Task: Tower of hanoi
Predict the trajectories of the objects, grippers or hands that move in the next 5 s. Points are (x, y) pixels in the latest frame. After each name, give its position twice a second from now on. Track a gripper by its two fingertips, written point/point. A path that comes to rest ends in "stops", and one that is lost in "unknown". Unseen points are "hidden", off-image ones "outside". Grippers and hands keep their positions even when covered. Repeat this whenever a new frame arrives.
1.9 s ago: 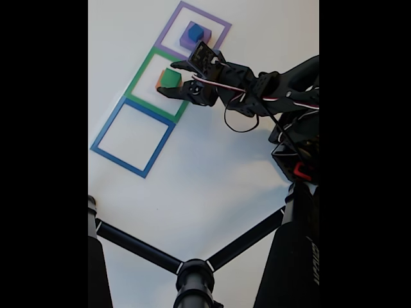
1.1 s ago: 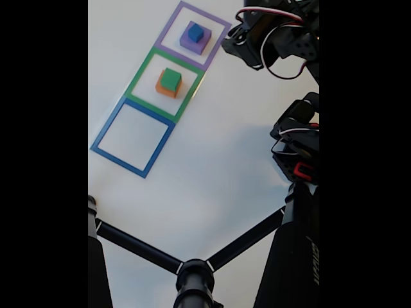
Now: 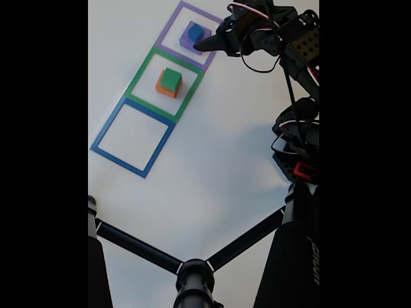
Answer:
small blue cube: (196, 33) (196, 33) (196, 33) (196, 33) (196, 33) (196, 32) (194, 28) (193, 24) (192, 30) (192, 51) (189, 68)
black robot gripper: (194, 46)/(218, 28) (179, 38)/(207, 14) (178, 45)/(205, 21) (179, 51)/(205, 28) (179, 43)/(201, 26) (184, 37)/(200, 24) (184, 32)/(198, 20) (184, 27)/(197, 16) (184, 33)/(195, 21) (184, 55)/(194, 42) (182, 73)/(191, 59)

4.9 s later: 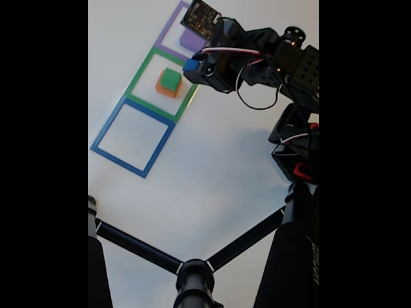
small blue cube: (191, 67) (182, 69) (172, 71) stops
black robot gripper: (184, 73)/(193, 59) (175, 74)/(182, 61) (165, 75)/(172, 62) (161, 79)/(171, 62) (166, 73)/(177, 55) (182, 50)/(188, 40) (194, 46)/(209, 32) (203, 47)/(231, 27) (208, 48)/(249, 20) (193, 53)/(233, 19) (181, 54)/(217, 19)

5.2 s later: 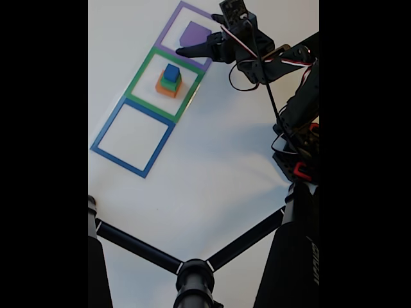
large purple block: (195, 38) (195, 38) (195, 38) (195, 38) (195, 38) (196, 37) (193, 35) (189, 30) (182, 4) (191, 6) (189, 53)
black robot gripper: (177, 51)/(212, 17) (176, 53)/(210, 19) (174, 56)/(209, 22) (174, 58)/(207, 24) (177, 55)/(207, 26) (181, 49)/(207, 27) (181, 44)/(205, 25) (179, 41)/(202, 23) (172, 19)/(195, 1) (185, 22)/(205, 0) (184, 73)/(203, 30)

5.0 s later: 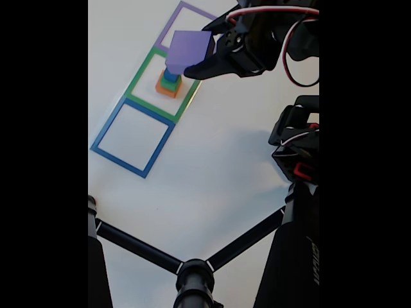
large purple block: (189, 53) (178, 87) (142, 112) (132, 122) (134, 128) (136, 132) stops
black robot gripper: (184, 73)/(203, 30) (177, 107)/(186, 64) (142, 128)/(149, 94) (132, 138)/(138, 106) (134, 144)/(140, 112) (136, 147)/(140, 116) (133, 148)/(136, 115) (136, 126)/(139, 105) (197, 89)/(199, 79) (223, 74)/(231, 59) (191, 77)/(207, 50)

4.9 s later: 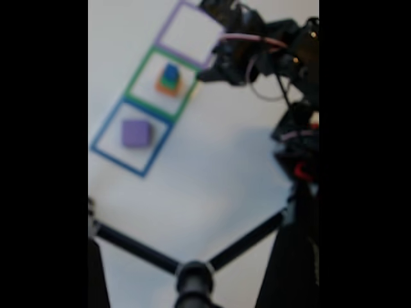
small blue cube: (171, 73) (171, 73) (171, 73) (171, 73) (171, 73) (171, 73) (173, 72) (179, 70) (188, 70) (197, 69) (185, 80)
black robot gripper: (197, 77)/(213, 51) (165, 76)/(184, 47) (152, 78)/(170, 47) (159, 83)/(177, 54) (160, 86)/(177, 58) (161, 82)/(175, 60) (165, 77)/(175, 61) (173, 76)/(181, 61) (182, 77)/(190, 59) (192, 78)/(199, 58) (180, 90)/(187, 69)

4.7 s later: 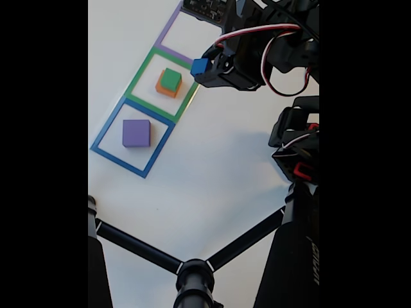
small blue cube: (200, 69) (175, 88) (149, 107) (134, 120) (135, 125) (135, 129) stops
black robot gripper: (195, 79)/(203, 57) (171, 97)/(176, 77) (146, 115)/(149, 97) (131, 129)/(133, 111) (131, 135)/(133, 116) (130, 142)/(132, 120) (150, 128)/(152, 109) (183, 100)/(186, 87) (198, 84)/(204, 71) (186, 87)/(198, 62) (173, 89)/(193, 54)

